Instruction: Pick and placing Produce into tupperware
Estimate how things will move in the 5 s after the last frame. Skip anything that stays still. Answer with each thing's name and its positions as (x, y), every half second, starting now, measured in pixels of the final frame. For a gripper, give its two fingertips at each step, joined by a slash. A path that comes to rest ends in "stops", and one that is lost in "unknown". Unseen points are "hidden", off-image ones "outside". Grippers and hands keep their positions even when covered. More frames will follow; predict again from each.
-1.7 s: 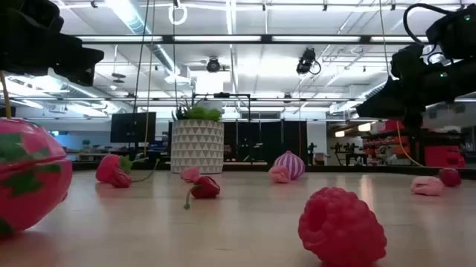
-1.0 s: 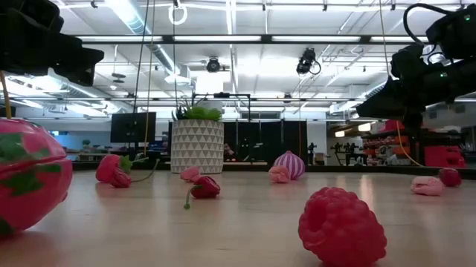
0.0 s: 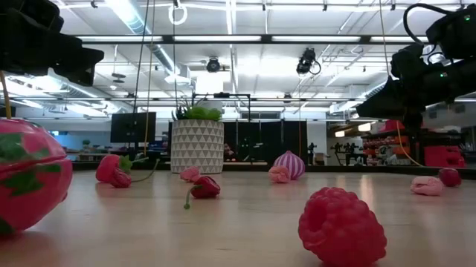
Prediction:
robot's left gripper: (102, 59)/(81, 47) (102, 58)/(81, 47) (104, 41)/(83, 30) (104, 29)/(84, 12) (124, 57)/(119, 43) (132, 23)/(130, 6) (156, 83)/(163, 69) (128, 80)/(139, 71) outside/(18, 104) outside outside
robot's right gripper: (356, 111)/(357, 115) (356, 111)/(357, 115) (356, 111)/(357, 115) (350, 90)/(351, 94) (349, 78)/(350, 82) (350, 86)/(350, 90) (354, 95)/(354, 100) (364, 115)/(364, 120) (364, 115)/(364, 120) (363, 117)/(363, 121) (356, 108)/(356, 111)

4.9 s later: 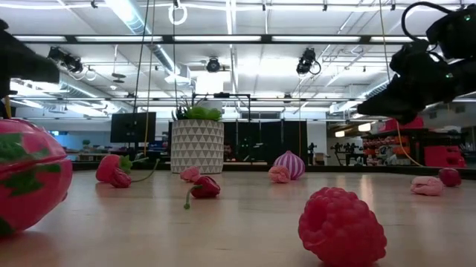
small red strawberry: hidden hidden hidden hidden hidden (288, 34) (409, 13) hidden hidden hidden hidden
robot's left gripper: outside outside outside outside (120, 121)/(120, 121) (301, 14)/(302, 14) (400, 26)/(400, 26) outside outside outside outside

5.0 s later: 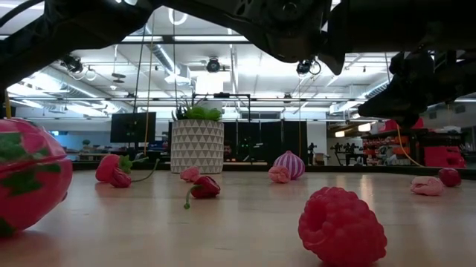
small red strawberry: hidden hidden hidden hidden hidden (235, 22) (317, 31) (323, 58) (325, 66) (326, 67) (329, 65)
robot's left gripper: outside outside outside outside outside (216, 47)/(216, 47) (302, 56)/(302, 56) (327, 76)/(328, 76) (328, 76)/(328, 76) (328, 78)/(329, 78) (332, 75)/(332, 75)
robot's right gripper: (358, 111)/(358, 114) (364, 98)/(362, 103) (374, 93)/(370, 99) (387, 93)/(383, 102) (393, 94)/(388, 102) (372, 107)/(370, 114) (361, 114)/(360, 117) (376, 92)/(371, 98) (372, 75)/(367, 81) (366, 78)/(362, 84) (364, 57)/(354, 74)

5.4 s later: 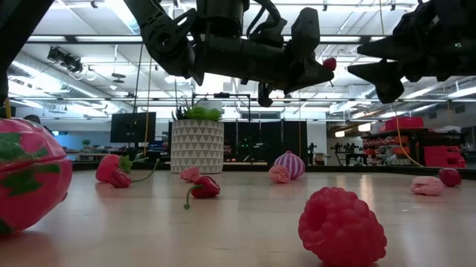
robot's left gripper: (332, 75)/(333, 75) (335, 73)/(336, 73) (338, 74)/(339, 73) (337, 75)/(338, 74) (337, 76)/(338, 74) (336, 76)/(340, 72) (337, 78)/(343, 71) (337, 84)/(342, 78) (336, 91)/(342, 86) stops
robot's right gripper: (355, 53)/(346, 71) (334, 49)/(327, 67) (313, 59)/(309, 73) (326, 64)/(322, 75) (324, 70)/(322, 74) (328, 62)/(327, 66) (374, 94)/(372, 99) outside outside outside outside

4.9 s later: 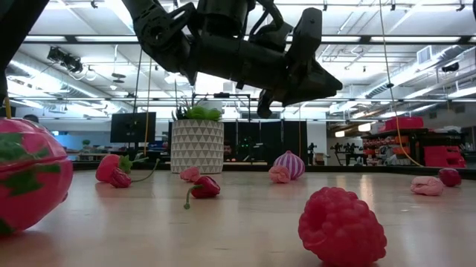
dark red cherry: (449, 177) (449, 177) (449, 177) (447, 177) (454, 176) (464, 175) (473, 174) hidden hidden hidden hidden
robot's left gripper: (336, 91)/(341, 85) (334, 87)/(340, 81) (333, 87)/(339, 82) (334, 88)/(339, 84) (335, 90)/(339, 85) (334, 91)/(339, 86) (334, 91)/(339, 86) (334, 92)/(339, 87) (333, 102)/(337, 98) stops
robot's right gripper: outside outside (435, 157)/(423, 161) (445, 167)/(439, 169) (450, 184)/(446, 183) (443, 185)/(441, 184) outside/(475, 185) outside outside outside outside

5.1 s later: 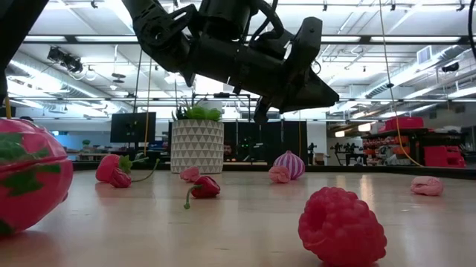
purple striped onion: (289, 166) (289, 166) (289, 166) (289, 166) (286, 166) (286, 166) (287, 166) (297, 166) (306, 167) hidden hidden
robot's left gripper: (335, 101)/(339, 97) (337, 81)/(340, 77) (302, 21)/(306, 17) (252, 5)/(258, 0) (242, 21)/(246, 19) (242, 21)/(246, 19) (237, 32)/(241, 29) (236, 33)/(241, 30) (236, 33)/(240, 29) (235, 33)/(240, 29) (237, 26)/(241, 21)
robot's right gripper: outside outside (338, 82)/(332, 90) (294, 154)/(299, 154) (287, 151)/(289, 148) (277, 166)/(280, 165) (281, 171)/(283, 169) (299, 184)/(299, 182) (299, 183)/(301, 183) (353, 125)/(354, 140) outside

